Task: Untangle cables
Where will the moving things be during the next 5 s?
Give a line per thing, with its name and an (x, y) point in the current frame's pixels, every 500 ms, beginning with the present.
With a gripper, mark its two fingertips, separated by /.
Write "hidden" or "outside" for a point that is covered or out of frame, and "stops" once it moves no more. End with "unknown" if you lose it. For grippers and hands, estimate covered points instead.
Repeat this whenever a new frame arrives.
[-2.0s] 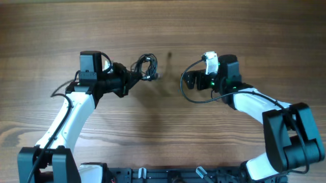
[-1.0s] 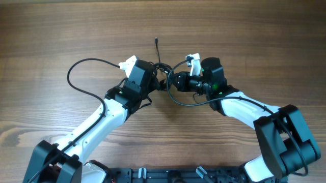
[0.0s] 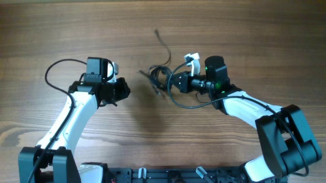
thin black cable: (161, 70) (166, 70) (161, 73) (158, 75) (161, 77) (163, 77) (165, 80) (155, 79) (158, 82) (163, 83) (166, 75)
thick black cable: (159, 79) (162, 80) (158, 82) (156, 82) (158, 84) (160, 84) (160, 87) (153, 86) (156, 89) (160, 90) (160, 82)
black USB cable: (158, 79) (161, 80) (157, 82) (154, 81) (156, 84) (159, 85) (159, 88) (151, 86) (155, 89) (159, 89) (158, 79)
robot's left gripper: (127, 92)/(130, 91) (146, 86)/(155, 85) (155, 92)/(159, 91) (139, 92)/(148, 88) (116, 83)/(120, 76) (149, 86)/(154, 86) (166, 87)/(167, 87) (141, 82)/(141, 81) (142, 82)/(142, 82) (149, 83)/(150, 83) (138, 84)/(150, 83)
robot's right gripper: (168, 78)/(169, 78) (167, 78)/(167, 78) (162, 83)/(162, 83) (160, 81)/(160, 80) (161, 86)/(161, 86) (160, 80)/(160, 80) (161, 80)/(161, 80) (171, 76)/(182, 76) (167, 89)/(170, 84) (159, 88)/(159, 88) (161, 82)/(162, 82)

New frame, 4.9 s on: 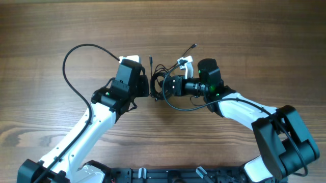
thin black cable: (166, 76) (166, 70) (166, 68) (165, 70) (160, 72) (163, 76) (164, 78) (154, 79) (155, 84) (159, 86) (163, 89)
thick black cable: (159, 83) (161, 76) (160, 74) (159, 76) (151, 77) (151, 81) (153, 82) (141, 82) (144, 85) (148, 82) (153, 79)
black USB cable: (158, 81) (159, 74) (159, 72) (157, 74) (150, 75) (151, 80) (154, 81) (142, 82) (145, 86) (149, 83) (154, 82)
robot's left gripper: (137, 81)/(146, 81) (145, 92)/(163, 85) (148, 99)/(158, 77) (159, 101)/(157, 79) (142, 83)/(142, 83) (144, 81)/(144, 81) (144, 77)/(144, 77) (124, 76)/(124, 76) (135, 77)/(135, 77) (144, 72)/(145, 72) (146, 71)/(146, 71)
robot's right gripper: (162, 83)/(162, 83) (159, 75)/(160, 75) (159, 73)/(160, 73) (159, 73)/(160, 73) (160, 75)/(168, 80) (173, 80)/(180, 82) (161, 84)/(168, 80) (174, 87)/(175, 87) (167, 90)/(175, 79) (166, 89)/(167, 87) (165, 87)/(165, 87)

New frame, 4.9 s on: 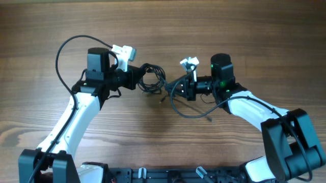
thin black cable: (162, 88) (166, 96) (168, 100) (167, 101) (169, 109) (169, 112) (164, 103) (159, 91) (161, 89) (163, 87) (169, 81)
thick black cable: (152, 79) (159, 82) (162, 85) (160, 86) (162, 94) (162, 98) (158, 96) (153, 93) (154, 94) (155, 95) (158, 93)
black USB cable: (153, 81) (158, 85) (161, 87) (159, 88) (161, 95) (161, 97) (151, 95) (138, 94) (135, 95) (133, 97) (132, 94)
robot's left gripper: (144, 71)/(144, 71) (159, 70)/(159, 70) (176, 81)/(176, 82) (158, 82)/(158, 82) (163, 94)/(163, 94) (162, 83)/(162, 84) (108, 85)/(108, 84) (107, 86)/(109, 84) (135, 75)/(149, 83) (109, 73)/(109, 73) (132, 88)/(146, 77)
robot's right gripper: (166, 88)/(166, 87) (167, 81)/(167, 81) (169, 75)/(172, 76) (169, 81)/(182, 79) (170, 91)/(170, 87) (170, 92)/(170, 92) (173, 95)/(173, 95) (177, 91)/(177, 90) (176, 93)/(176, 93) (176, 94)/(176, 94) (185, 68)/(186, 68)

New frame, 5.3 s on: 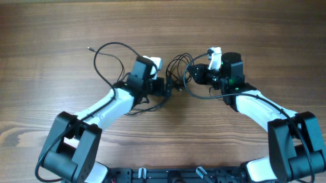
thin black cable: (178, 72) (163, 72) (155, 72) (164, 72) (172, 73) (185, 73) (205, 71) (225, 69) (237, 73) (259, 78) (272, 92)
thick black cable: (166, 86) (150, 84) (140, 83) (147, 83) (154, 83) (162, 83) (163, 81) (155, 76) (154, 76) (158, 77) (165, 79)
black USB cable: (137, 84) (132, 81) (131, 79) (135, 79) (139, 79) (143, 80) (145, 84) (141, 89) (142, 90) (145, 92) (148, 93)
robot's left gripper: (153, 80)/(174, 84) (157, 84)/(157, 84) (146, 68)/(146, 68) (161, 67)/(161, 67) (148, 69)/(149, 69) (117, 77)/(141, 70) (147, 79)/(154, 78) (119, 80)/(119, 80) (117, 79)/(132, 71) (115, 80)/(134, 69) (115, 80)/(134, 69)
robot's right gripper: (189, 68)/(191, 68) (183, 73)/(199, 76) (174, 84)/(184, 77) (156, 93)/(164, 74) (172, 73)/(172, 73) (234, 59)/(234, 59) (233, 63)/(234, 63) (298, 58)/(304, 65) (208, 68)/(226, 71) (250, 61)/(250, 62) (278, 71)/(278, 71)

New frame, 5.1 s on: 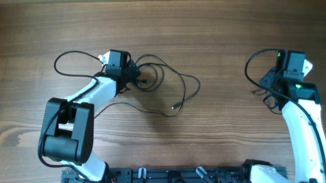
thin black cable: (275, 96) (260, 100) (262, 98) (312, 98) (314, 107) stops
thick black cable: (167, 79) (167, 79) (167, 79) (167, 79) (167, 79) (167, 79) (167, 79) (165, 75) (163, 67) (167, 68) (206, 61)
black USB cable: (149, 94) (149, 94) (149, 94) (149, 94) (149, 94) (149, 94) (149, 94) (149, 91) (150, 87) (149, 88) (141, 90)
robot's left gripper: (115, 80)/(134, 69) (115, 80)/(134, 69) (115, 80)/(134, 69) (115, 80)/(134, 69) (115, 80)/(134, 69) (111, 79)/(131, 68) (89, 76)/(113, 61) (89, 79)/(112, 64) (109, 78)/(131, 66) (159, 78)/(161, 60) (120, 80)/(120, 80)
robot's right gripper: (277, 83)/(278, 84) (264, 91)/(281, 109) (270, 93)/(276, 100) outside (325, 75)/outside (182, 63)/(201, 55) (161, 61)/(171, 53) (163, 61)/(163, 61) (167, 40)/(168, 40) (168, 42)/(168, 42) (277, 32)/(277, 32)

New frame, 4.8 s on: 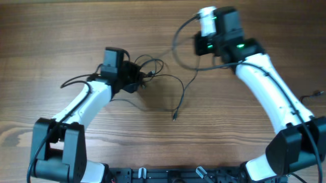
thick black cable: (172, 70) (257, 48) (287, 49) (304, 57) (314, 59) stops
black USB cable: (147, 90) (133, 90) (136, 90) (143, 89) (149, 89) (151, 96) (150, 100) (162, 90) (177, 75) stops
robot's left gripper: (145, 75)/(145, 75) (109, 85)/(109, 85) (105, 90)/(105, 90) (112, 89)/(112, 89) (143, 79)/(143, 79) (98, 103)/(110, 84) stops
robot's right gripper: (198, 38)/(198, 38) (312, 19)/(312, 19) outside outside (250, 30)/(267, 38) (157, 79)/(166, 61) (147, 101)/(154, 81) (151, 90)/(151, 89) (169, 82)/(182, 65) (168, 75)/(183, 60) (165, 72)/(180, 57)

